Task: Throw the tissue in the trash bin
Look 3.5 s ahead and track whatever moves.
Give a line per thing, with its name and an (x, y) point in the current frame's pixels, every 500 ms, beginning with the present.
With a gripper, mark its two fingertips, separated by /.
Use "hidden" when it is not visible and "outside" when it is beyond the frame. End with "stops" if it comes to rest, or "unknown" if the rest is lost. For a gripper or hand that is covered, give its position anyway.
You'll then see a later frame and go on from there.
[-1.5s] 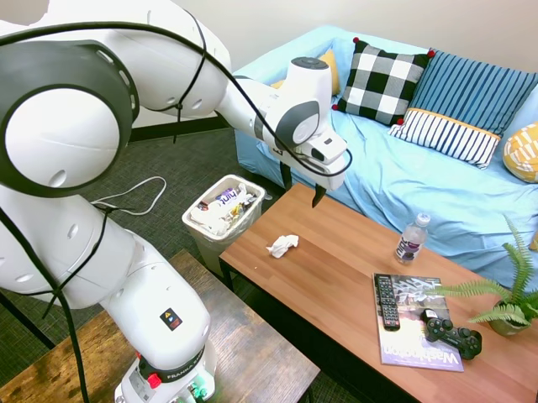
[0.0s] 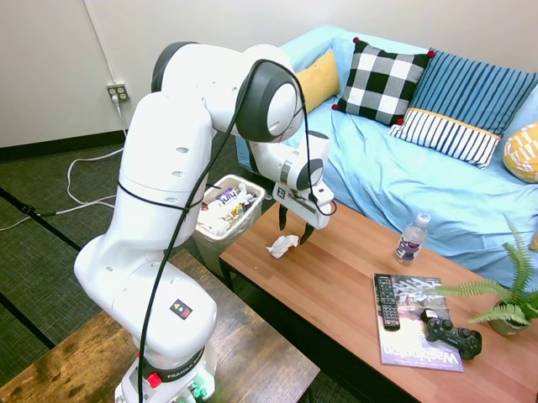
crumpled white tissue: (282, 245) (282, 245) (282, 245) (282, 242) (281, 226) (260, 189) (236, 185) (231, 185)
robot gripper: (282, 229)/(301, 243) (281, 233)/(298, 246) (280, 237)/(294, 248) (285, 234)/(291, 241) (283, 217)/(287, 221) (259, 179)/(264, 182) (234, 175)/(239, 178) (230, 175)/(235, 179)

